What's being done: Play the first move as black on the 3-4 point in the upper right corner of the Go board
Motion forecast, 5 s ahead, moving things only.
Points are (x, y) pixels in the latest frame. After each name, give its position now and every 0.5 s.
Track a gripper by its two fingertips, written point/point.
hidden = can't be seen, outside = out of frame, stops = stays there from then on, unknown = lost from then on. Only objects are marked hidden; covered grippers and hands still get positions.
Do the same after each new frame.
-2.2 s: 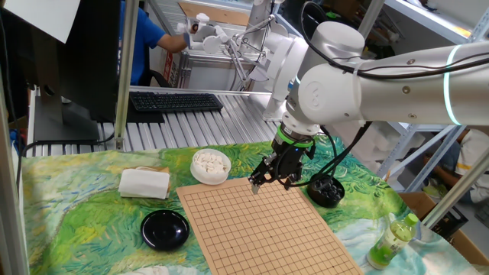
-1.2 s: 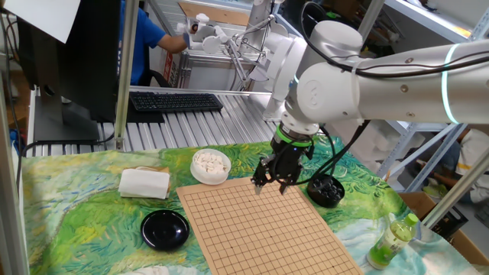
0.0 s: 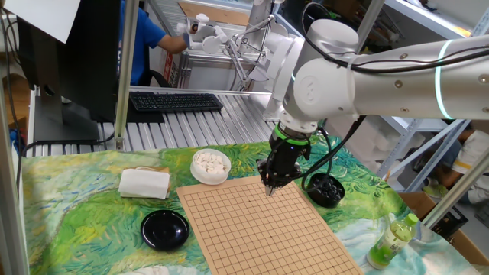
black robot gripper: (267, 195)/(270, 196) (269, 194)/(271, 195) (273, 190)/(276, 191) (274, 189)/(277, 190) (274, 189)/(277, 190) (278, 189)/(281, 189) (286, 189)/(289, 189) (295, 187)/(298, 187) (301, 176)/(303, 177) (305, 168)/(307, 169) (309, 168)/(311, 169)

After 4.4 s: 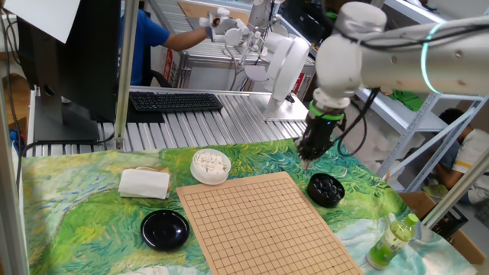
black robot gripper: (304, 168)/(306, 169) (308, 168)/(310, 169) (312, 169)/(315, 169) (316, 169)/(318, 170) (316, 170)/(318, 170) (315, 169)/(318, 170) (315, 169)/(318, 170) (317, 169)/(319, 170) (321, 165)/(324, 166) (327, 163)/(329, 163) (332, 162)/(335, 163)

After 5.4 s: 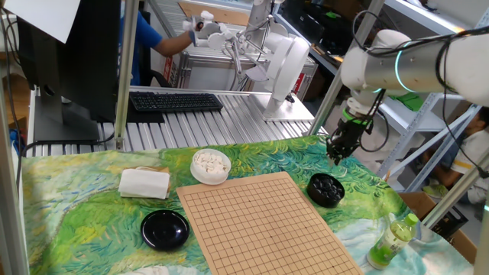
black robot gripper: (330, 165)/(336, 165) (328, 176)/(334, 176) (326, 186)/(332, 187) (325, 192)/(331, 194) (325, 193)/(332, 195) stops

